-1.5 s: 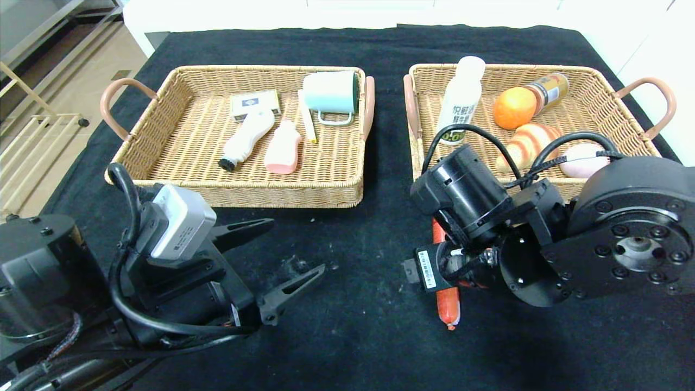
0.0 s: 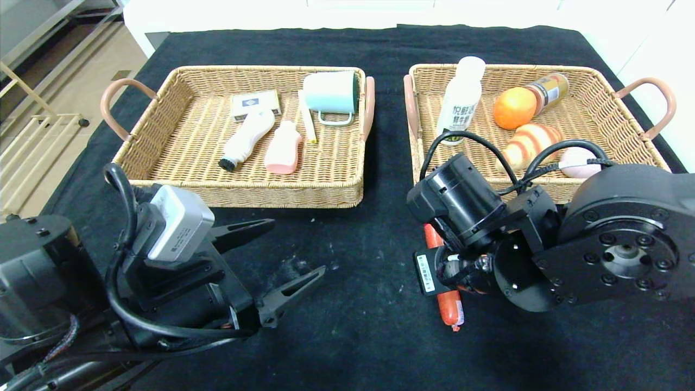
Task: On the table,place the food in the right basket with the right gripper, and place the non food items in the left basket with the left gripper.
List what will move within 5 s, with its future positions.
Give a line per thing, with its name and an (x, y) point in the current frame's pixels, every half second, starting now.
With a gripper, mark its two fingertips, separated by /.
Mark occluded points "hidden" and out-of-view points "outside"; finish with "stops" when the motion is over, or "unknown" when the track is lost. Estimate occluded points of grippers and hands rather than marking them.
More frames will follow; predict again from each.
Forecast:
red sausage: (442, 273) (447, 269) (483, 251) (530, 191) (550, 140) (531, 98) (517, 108) (472, 138) stops
left gripper: (275, 222)/(325, 268) (273, 219)/(324, 263) (277, 223)/(327, 268) (277, 222)/(328, 268) (278, 224)/(329, 269) (279, 225)/(330, 271) (280, 226)/(330, 272) (280, 227)/(330, 273) (257, 214)/(312, 253) (204, 216)/(265, 256) (94, 253)/(162, 308)
right gripper: (433, 269)/(450, 266) (438, 266)/(454, 263) (475, 249)/(493, 245) (520, 184)/(541, 183) (539, 134)/(560, 135) (521, 97)/(541, 101) (507, 109)/(526, 112) (492, 106)/(541, 117) (519, 127)/(570, 131) (539, 143)/(591, 141) outside

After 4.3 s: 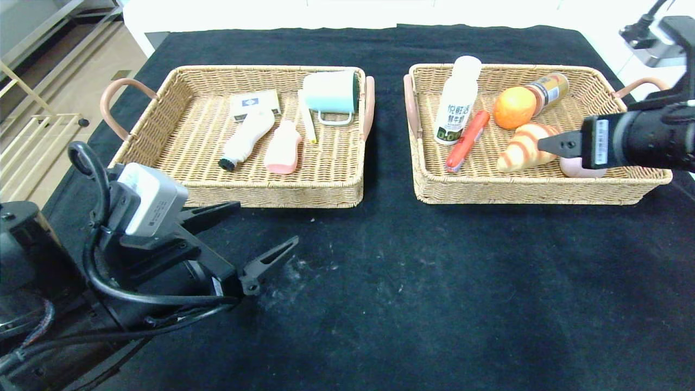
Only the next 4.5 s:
left gripper: (240, 204)/(299, 239) (130, 240)/(196, 291) outside outside outside outside outside outside outside outside

